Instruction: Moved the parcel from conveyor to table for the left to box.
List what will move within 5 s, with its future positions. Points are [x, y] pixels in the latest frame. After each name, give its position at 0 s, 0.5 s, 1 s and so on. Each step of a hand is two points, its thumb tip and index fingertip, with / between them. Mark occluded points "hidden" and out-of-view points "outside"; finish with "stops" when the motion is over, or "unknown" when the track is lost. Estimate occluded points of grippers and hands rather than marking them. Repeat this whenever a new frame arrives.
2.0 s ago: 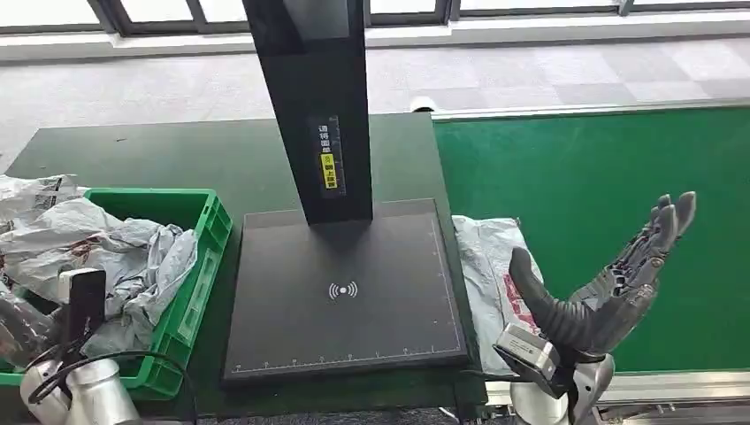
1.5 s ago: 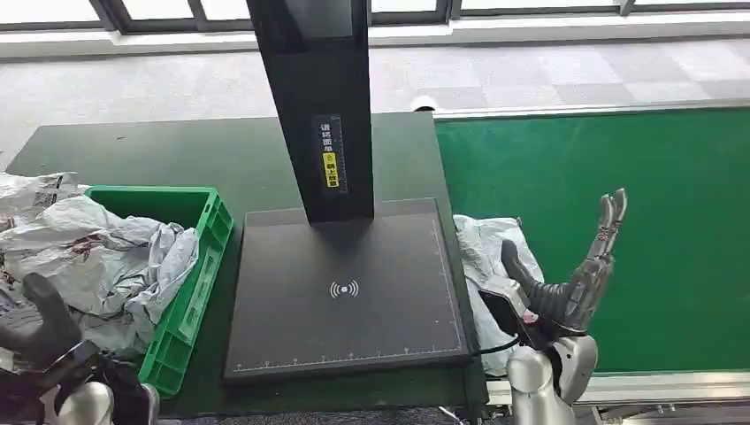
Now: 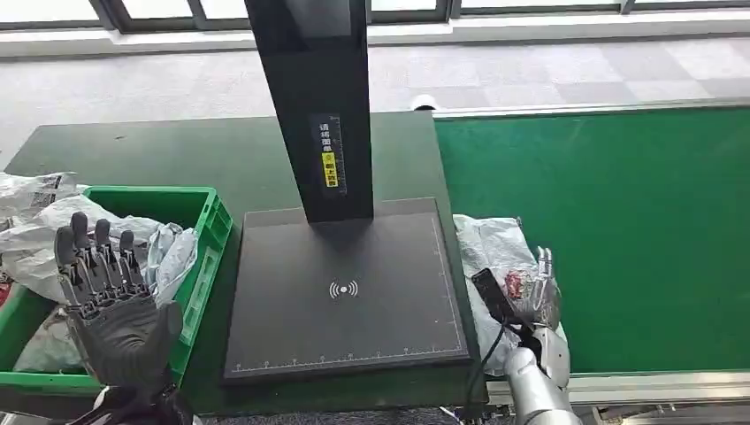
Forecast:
grey plastic mailer parcel with red print: [507, 296] [507, 296] [505, 296] [501, 295] [499, 257] [498, 209] [422, 242] [379, 276] [370, 297] [368, 303] [368, 304]
left robot hand: [175, 306]/[127, 234] [175, 305]/[128, 231] [178, 303]/[131, 228] [179, 304]/[132, 229] [183, 302]/[137, 226] [187, 299]/[143, 222] [190, 293]/[146, 215] [193, 290]/[150, 212] [196, 289]/[155, 211] [203, 285]/[163, 211] [215, 281]/[173, 213]
right robot hand: [492, 279]/[540, 250] [482, 290]/[520, 264] [480, 294]/[509, 275] [482, 294]/[504, 282] [485, 269]/[508, 258] [487, 239]/[514, 226] [416, 258]/[434, 238] [374, 279]/[387, 252] [363, 294]/[375, 261] [371, 285]/[401, 224] [410, 284]/[443, 200]

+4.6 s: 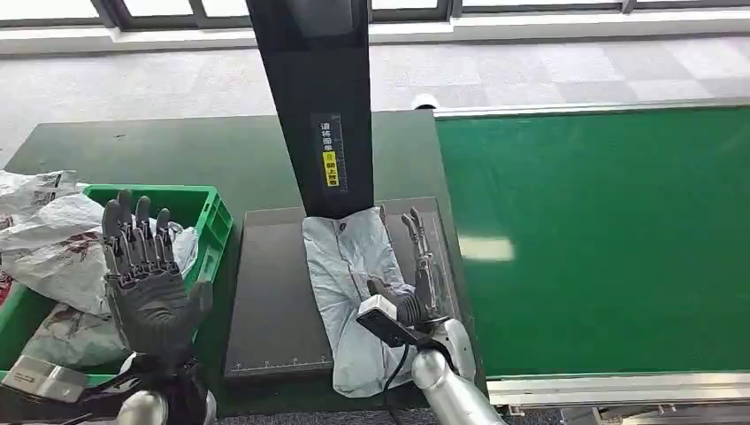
grey plastic mailer parcel with red print: [368, 304] [368, 304] [368, 304] [368, 304] [380, 311] [382, 312] [381, 312] [381, 312] [274, 298] [168, 284] [61, 270]
left robot hand: [205, 284]/[164, 211] [218, 281]/[176, 214] [314, 264]/[272, 220] [366, 301]/[330, 239] [377, 312]/[354, 254] [379, 313]/[362, 263] [378, 310]/[365, 271] [377, 308]/[369, 279] [256, 294]/[246, 282] [135, 279]/[123, 285] [14, 265]/[0, 288]
right robot hand: [373, 283]/[407, 217] [420, 284]/[452, 196] [468, 265]/[566, 177] [451, 242]/[564, 176] [448, 241]/[559, 177] [449, 240]/[559, 178] [451, 240]/[560, 178] [452, 239]/[561, 178] [452, 242]/[560, 182] [452, 244]/[558, 186] [451, 247]/[557, 189]

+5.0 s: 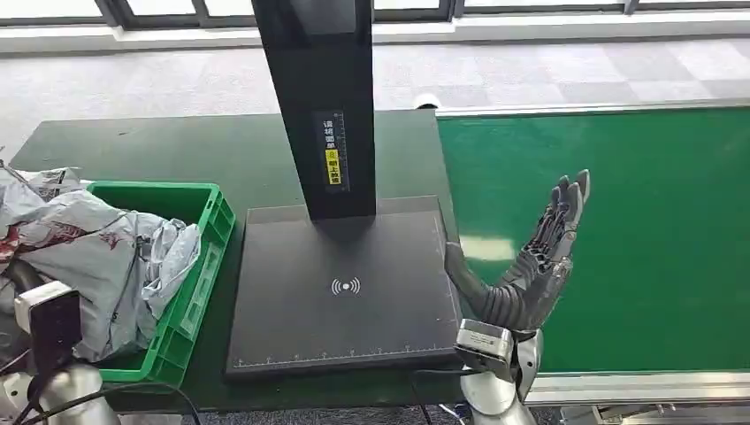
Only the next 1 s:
grey plastic mailer parcel with red print: [61, 270] [76, 278] [81, 280]
left robot hand: [14, 265]/[0, 288] [66, 279]/[0, 276] [76, 282]/[1, 266]

